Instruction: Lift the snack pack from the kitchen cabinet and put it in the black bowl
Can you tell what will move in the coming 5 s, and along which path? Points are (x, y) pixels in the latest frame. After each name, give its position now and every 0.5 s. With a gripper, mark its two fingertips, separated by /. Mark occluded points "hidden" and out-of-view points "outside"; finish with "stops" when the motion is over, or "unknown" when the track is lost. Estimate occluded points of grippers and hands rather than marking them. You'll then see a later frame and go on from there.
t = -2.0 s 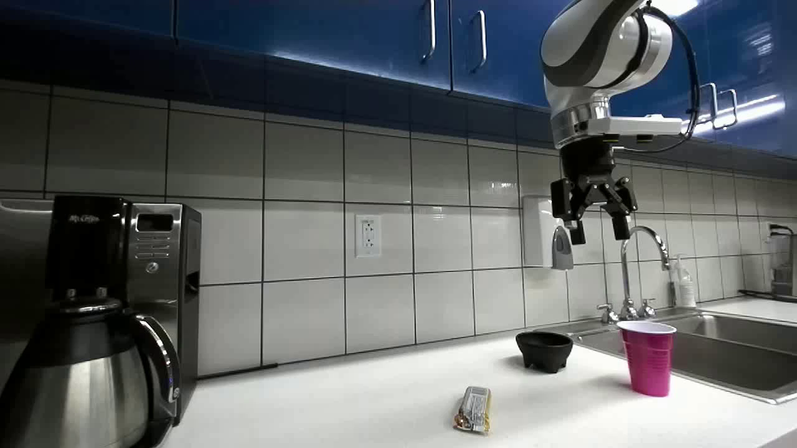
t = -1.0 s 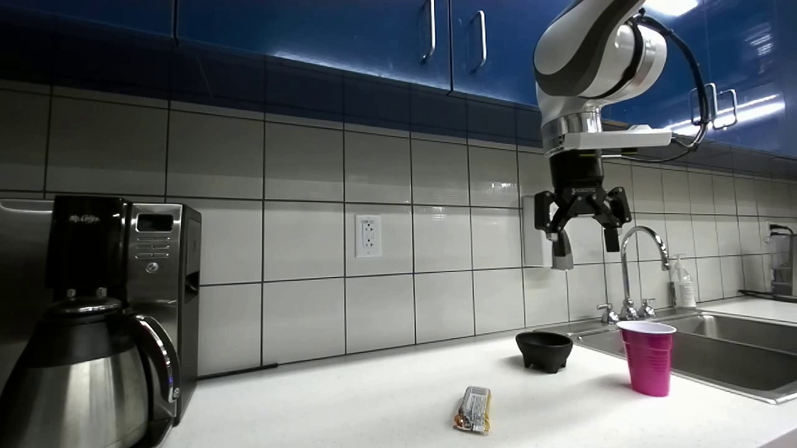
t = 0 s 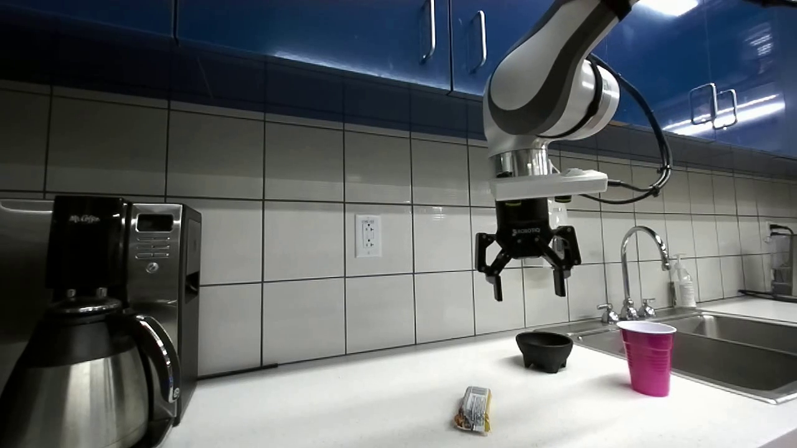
silver and yellow snack pack: (473, 409) (473, 409) (473, 409) (473, 409) (473, 409) (473, 409) (473, 409) (473, 409) (474, 408) (467, 390) (466, 355)
gripper: (557, 295)/(501, 300) (531, 316)/(476, 318) (516, 332)/(462, 331) (509, 352)/(455, 351) (510, 367)/(457, 367) (507, 382)/(455, 382) (506, 394)/(455, 394) (502, 406)/(459, 406) (490, 409)/(467, 410) (481, 394)/(458, 394) (476, 358)/(454, 357)

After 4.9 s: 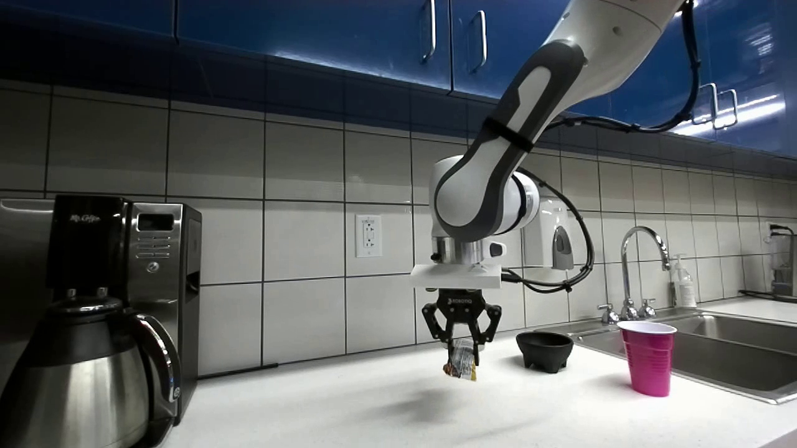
silver and yellow snack pack: (462, 360) (493, 327) (512, 314) (526, 311) (540, 309) (544, 323) (547, 332) (548, 340) stops
gripper: (475, 363)/(453, 361) (498, 327)/(477, 326) (530, 304)/(511, 305) (540, 301)/(522, 301) (548, 311)/(531, 312) (550, 324)/(533, 325) (551, 332)/(534, 334) (557, 335)/(533, 338) (563, 329)/(525, 333) (559, 320)/(521, 324) (559, 310)/(519, 314)

